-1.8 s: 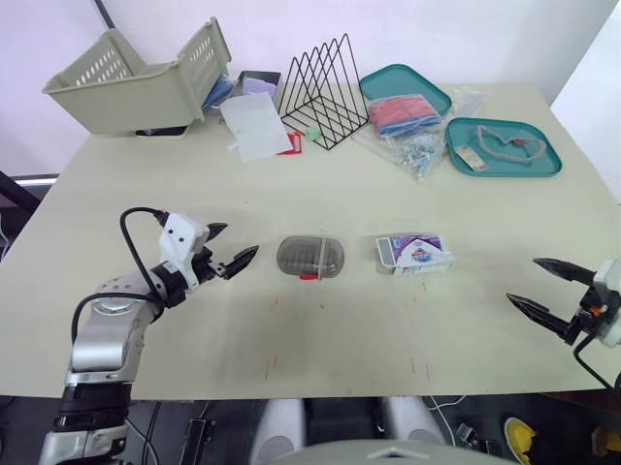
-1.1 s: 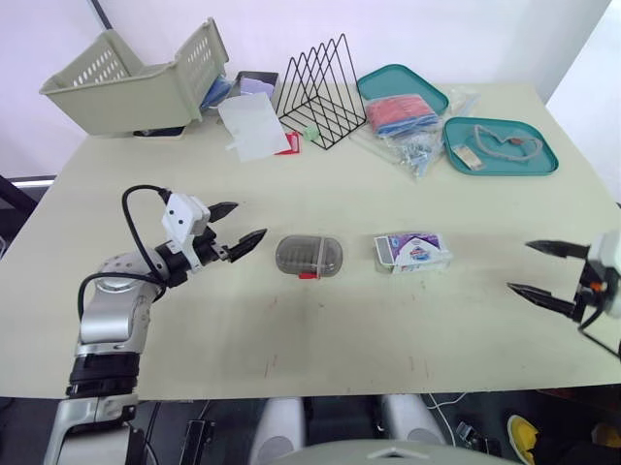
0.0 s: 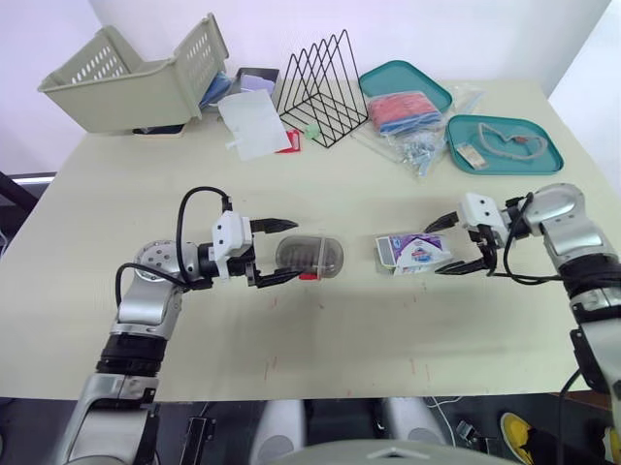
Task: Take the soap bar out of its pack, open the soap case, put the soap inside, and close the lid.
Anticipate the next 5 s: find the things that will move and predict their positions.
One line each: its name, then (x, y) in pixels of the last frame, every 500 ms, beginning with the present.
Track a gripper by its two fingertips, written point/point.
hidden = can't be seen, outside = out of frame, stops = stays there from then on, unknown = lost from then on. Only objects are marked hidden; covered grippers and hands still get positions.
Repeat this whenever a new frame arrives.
purple and white soap pack: (413, 253) (413, 252) (410, 248) (409, 249) (431, 248) (448, 253) (461, 253) (475, 247) stops
green soap bar: hidden hidden (395, 251) (392, 252) (406, 251) (420, 254) (432, 255) (442, 253) (441, 255) (438, 258) (439, 261)
right gripper: (424, 232)/(434, 272) (430, 236)/(433, 268) (433, 239)/(431, 258) (434, 241)/(433, 251) (459, 239)/(459, 248) (477, 242)/(477, 252) (490, 241)/(490, 250) (505, 231)/(505, 239) stops

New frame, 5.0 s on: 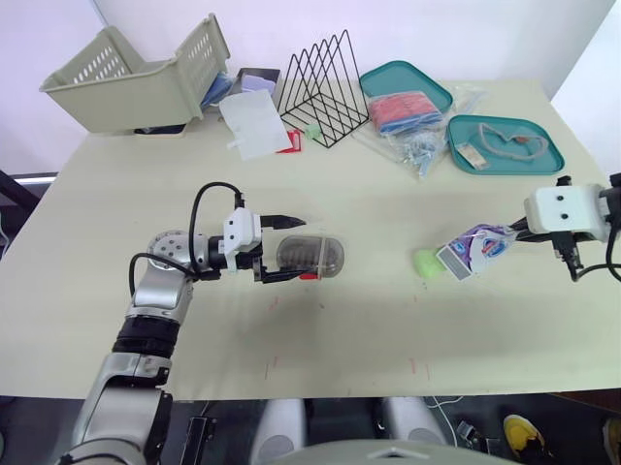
purple and white soap pack: (476, 250) (483, 247) (496, 235) (503, 237) (529, 228) (552, 217) (557, 214) (555, 216) (538, 221) stops
green soap bar: (439, 261) (444, 260) (454, 254) (455, 255) (462, 258) stops
left gripper: (307, 223)/(310, 271) (307, 224)/(310, 272) (305, 223)/(310, 271) (306, 222)/(310, 270) (308, 221)/(312, 269) (314, 225)/(317, 272) (318, 227)/(321, 274) (319, 226)/(323, 273) (316, 225)/(318, 272) (310, 226)/(308, 272) (305, 228)/(299, 271)
right gripper: (506, 229)/(507, 237) (512, 224)/(514, 232) (524, 210)/(526, 218) (532, 212)/(534, 220) (564, 210)/(565, 220) (574, 223)/(573, 231) (567, 233)/(565, 239) (562, 228)/(554, 236) (545, 194)/(517, 216) (507, 230)/(486, 268) (472, 280)/(466, 330)

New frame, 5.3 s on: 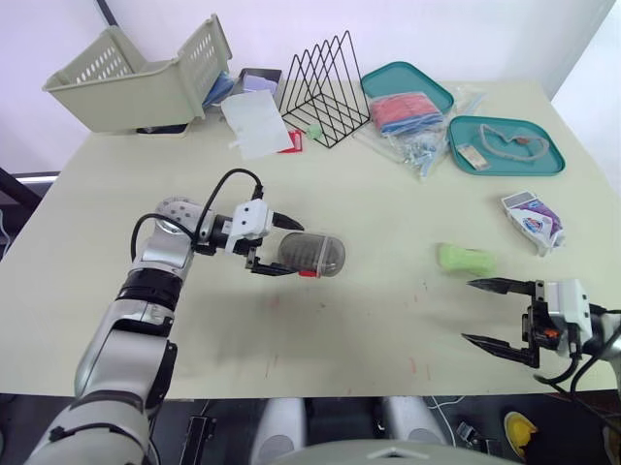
gray translucent soap case body with red tab: (302, 254) (302, 256) (303, 258) (307, 257) (324, 254) (353, 252) (364, 250) stops
clear rounded soap case lid: (333, 257) (334, 258) (335, 259) (340, 258) (358, 255) (391, 252) (403, 250) (403, 249) (404, 249) (408, 248) (442, 252)
gray slotted soap tray: (310, 256) (311, 258) (312, 259) (316, 258) (334, 255) (363, 253) (374, 251) (374, 250) (375, 250) (374, 249) (370, 249)
left gripper: (305, 230)/(299, 270) (310, 235)/(302, 276) (313, 239)/(304, 280) (317, 238)/(308, 278) (335, 234)/(327, 276) (365, 230)/(361, 276) (376, 228)/(375, 275) stops
right gripper: (466, 283)/(460, 334) (462, 285)/(456, 337) (459, 287)/(453, 338) (457, 277)/(451, 328) (439, 259)/(436, 300) (404, 246)/(405, 267) (388, 242)/(392, 254) (389, 243)/(392, 253) (391, 243)/(394, 252) (395, 243)/(398, 253) (429, 247)/(432, 256)

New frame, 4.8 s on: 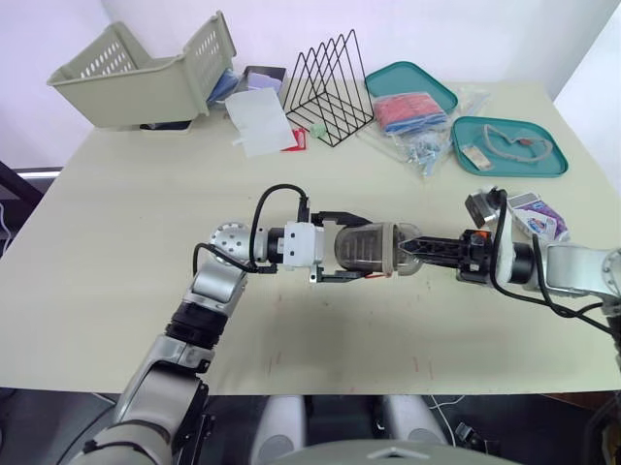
purple and white soap pack: (537, 223) (537, 223) (535, 222) (540, 222) (540, 222) (544, 222) (547, 223) stops
clear rounded soap case lid: (410, 249) (490, 256) (546, 245) (520, 251) (513, 253) (515, 251) (511, 248) (504, 246) stops
right gripper: (398, 244)/(401, 254) (475, 252)/(478, 260) (528, 239)/(532, 248) (505, 249)/(507, 255) (498, 250)/(501, 256) (503, 245)/(501, 252) (506, 221)/(491, 232) (485, 197)/(466, 223) (454, 260)/(446, 312) (444, 277)/(433, 330) (450, 270)/(435, 317)

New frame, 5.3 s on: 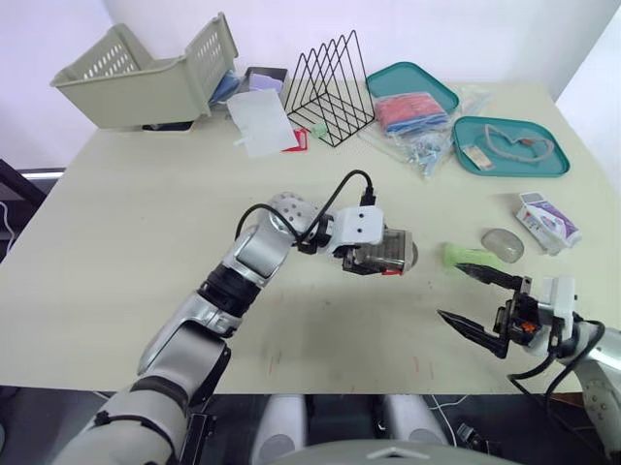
gray translucent soap case body with red tab: (384, 250) (394, 254) (402, 254) (385, 248) (360, 245) (349, 246) stops
gray slotted soap tray: (389, 252) (398, 257) (408, 258) stops
left gripper: (388, 231)/(383, 271) (399, 238)/(393, 274) (407, 239)/(400, 274) (389, 234)/(381, 268) (364, 231)/(357, 264) (354, 230)/(348, 267) (356, 220)/(350, 262) (343, 219)/(342, 266) (317, 249)/(321, 298) (323, 269)/(323, 324) (330, 272)/(330, 328)
right gripper: (454, 265)/(437, 310) (455, 275)/(438, 318) (452, 273)/(437, 317) (450, 274)/(436, 318) (450, 274)/(435, 317) (449, 273)/(435, 316) (449, 270)/(435, 314) (462, 259)/(448, 303) (481, 242)/(469, 284) (473, 234)/(468, 274) (466, 244)/(462, 281)

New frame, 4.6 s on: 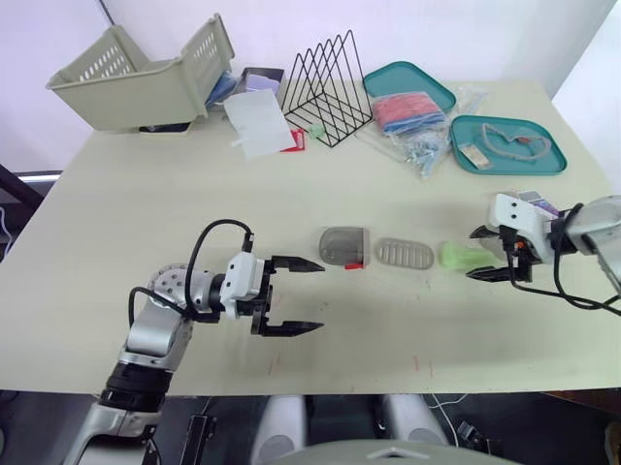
green soap bar: (470, 259) (470, 259) (467, 257) (435, 240) (407, 249) stops
left gripper: (325, 269)/(325, 325) (332, 272)/(331, 329) (331, 272)/(330, 329) (327, 262)/(331, 315) (324, 259)/(332, 309) (324, 260)/(331, 311) (324, 261)/(330, 313) (333, 249)/(334, 297) (342, 238)/(338, 282) (350, 227)/(342, 266) (346, 228)/(340, 266)
right gripper: (469, 236)/(465, 275) (465, 246)/(461, 282) (464, 246)/(460, 271) (431, 229)/(428, 256) (403, 237)/(398, 264) (413, 230)/(406, 262) (424, 222)/(414, 260) (437, 244)/(423, 283) (449, 266)/(432, 305) (462, 288)/(441, 328) (461, 286)/(442, 327)

